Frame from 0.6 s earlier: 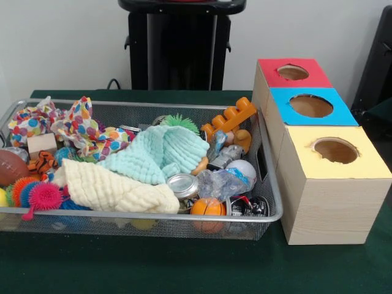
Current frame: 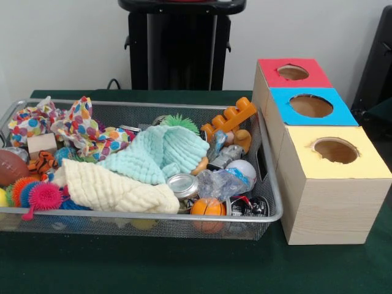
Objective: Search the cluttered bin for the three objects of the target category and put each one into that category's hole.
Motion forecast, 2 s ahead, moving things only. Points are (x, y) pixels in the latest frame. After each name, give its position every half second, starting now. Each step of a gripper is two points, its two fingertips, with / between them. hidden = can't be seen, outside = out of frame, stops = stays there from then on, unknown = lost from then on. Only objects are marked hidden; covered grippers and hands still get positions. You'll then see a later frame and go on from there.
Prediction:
gripper: outside (208, 13)/(185, 12) (216, 34)/(193, 33) (231, 62)/(211, 62) (238, 77)/(218, 79)

